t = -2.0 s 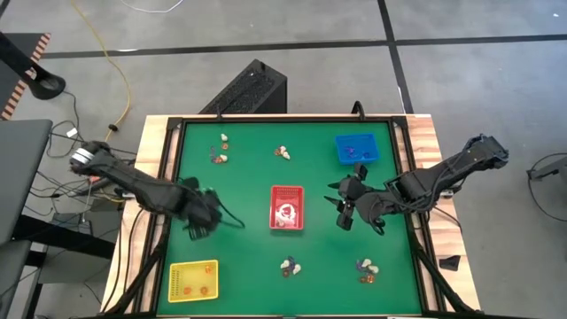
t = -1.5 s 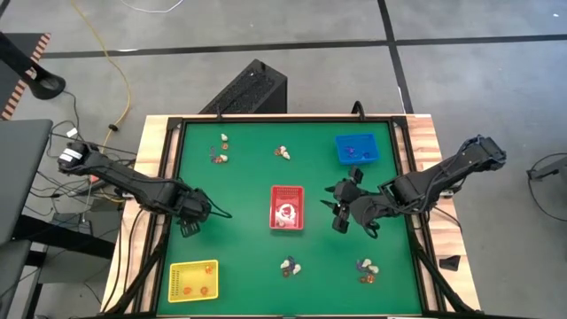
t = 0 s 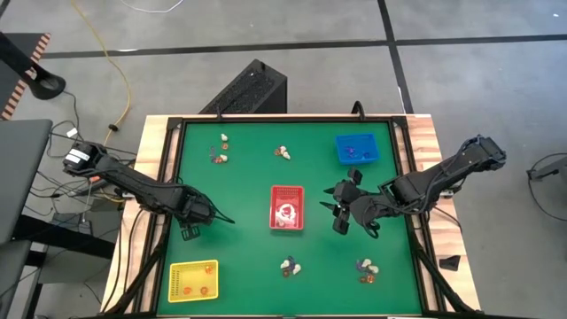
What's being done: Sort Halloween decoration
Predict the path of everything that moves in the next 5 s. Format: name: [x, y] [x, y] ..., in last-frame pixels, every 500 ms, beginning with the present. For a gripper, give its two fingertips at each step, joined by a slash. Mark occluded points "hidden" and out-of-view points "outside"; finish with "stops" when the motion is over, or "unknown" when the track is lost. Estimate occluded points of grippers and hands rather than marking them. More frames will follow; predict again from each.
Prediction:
purple toy spider: hidden hidden hidden [313, 166] [349, 152] [354, 155] stops
robot's left gripper: [189, 218]/[189, 219] [198, 215]/[198, 215] [259, 201]/[259, 201] [325, 150]/[325, 150] [353, 138]/[353, 138] [345, 139]/[348, 144] [275, 131]/[277, 137] [260, 184]/[260, 188] [244, 188]/[244, 193] stops
robot's right gripper: [321, 202]/[324, 191] [321, 202]/[324, 191] [324, 201]/[327, 190] [333, 185]/[338, 174] [342, 179]/[348, 169] [342, 184]/[348, 174] [341, 207]/[346, 197] [355, 259]/[361, 252] [365, 272]/[373, 265] [376, 272]/[383, 264] [375, 276]/[382, 268]

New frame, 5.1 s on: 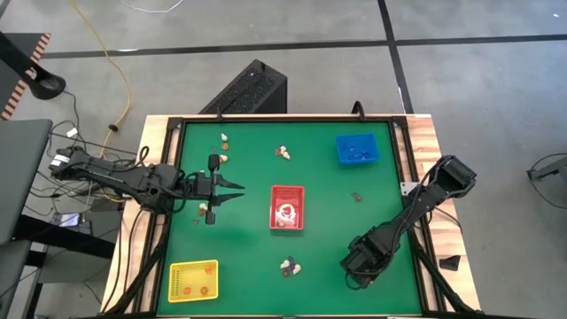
robot's left gripper: [245, 188]/[245, 193] [245, 189]/[245, 193] [245, 189]/[245, 193] [245, 189]/[245, 193] [238, 183]/[238, 187] [231, 181]/[231, 185] stops
robot's right gripper: [375, 276]/[382, 268] [372, 272]/[380, 264] [378, 268]/[385, 260] [379, 267]/[384, 262] [380, 261]/[381, 260] [336, 232]/[337, 231] [322, 224]/[325, 220] [337, 240]/[348, 234] [337, 242]/[348, 237] [338, 240]/[345, 237] [338, 239]/[341, 238]

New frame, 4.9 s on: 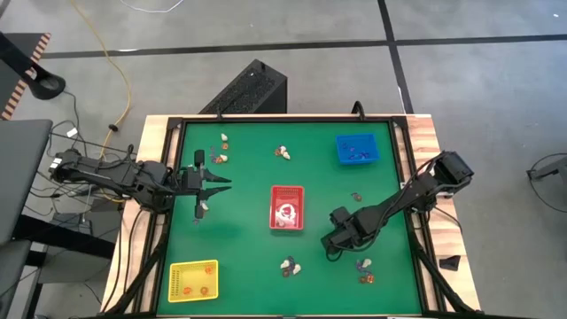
robot's right gripper: [339, 239]/[342, 238] [329, 238]/[331, 237] [335, 248]/[339, 246] [334, 249]/[343, 245] [335, 254]/[343, 249] [337, 245]/[343, 242] [339, 236]/[345, 231] [335, 233]/[344, 225] [334, 233]/[341, 224] [335, 231]/[338, 227] [330, 227]/[333, 224]

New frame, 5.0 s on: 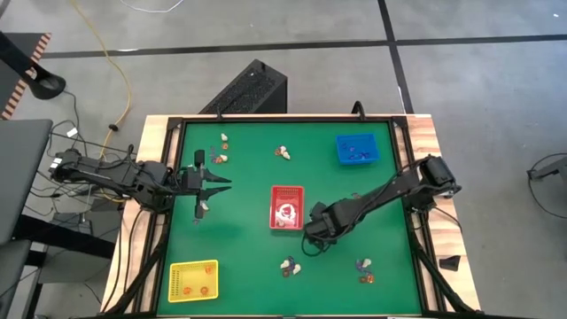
robot's right gripper: [330, 227]/[333, 224] [290, 216]/[292, 212] [289, 213]/[294, 205] [313, 250]/[318, 239] [342, 281]/[350, 271] [359, 259]/[368, 250] [362, 286]/[372, 277] [370, 287]/[379, 279] stops

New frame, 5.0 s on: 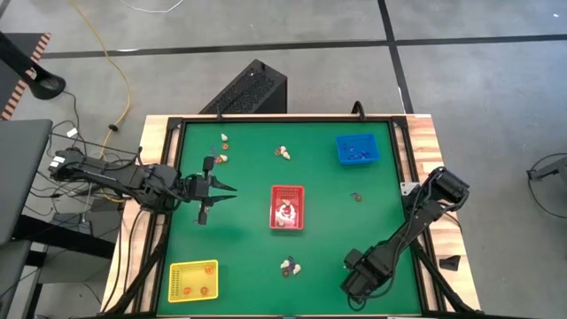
robot's left gripper: [237, 191]/[237, 195] [237, 191]/[237, 195] [237, 191]/[237, 195] [237, 191]/[237, 195] [237, 191]/[237, 195] [237, 191]/[237, 195] [237, 191]/[237, 196] [222, 205]/[222, 209] [213, 209]/[215, 212] [198, 208]/[201, 211] [199, 209]/[204, 216]
robot's right gripper: [368, 288]/[376, 279] [368, 288]/[375, 278] [368, 288]/[375, 277] [368, 287]/[374, 278] [370, 285]/[373, 280] [353, 268]/[355, 264] [345, 260]/[347, 257] [303, 242]/[303, 238] [306, 225]/[305, 221] [319, 211]/[319, 206] [317, 214]/[317, 210]

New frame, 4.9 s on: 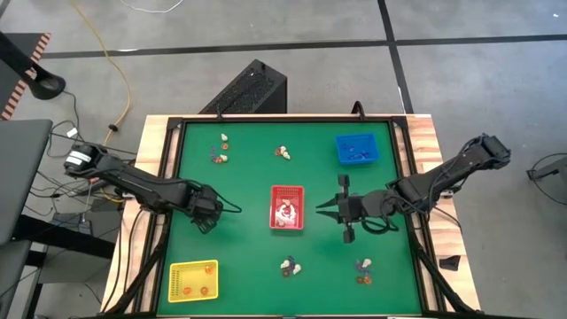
robot's left gripper: [199, 209]/[204, 216] [200, 210]/[205, 218] [199, 213]/[201, 217] [207, 234]/[208, 238] [203, 277]/[203, 284] [201, 280]/[202, 288] [232, 242]/[232, 250] [207, 203]/[208, 211] [207, 203]/[208, 211] [205, 205]/[206, 211] [229, 204]/[230, 208]
robot's right gripper: [317, 213]/[317, 208] [319, 220]/[319, 215] [320, 221]/[319, 217] [319, 217]/[319, 213] [319, 217]/[318, 213] [315, 205]/[315, 200] [314, 198]/[314, 194] [314, 199]/[315, 194] [316, 199]/[316, 195] [318, 206]/[318, 202] [317, 206]/[318, 202]

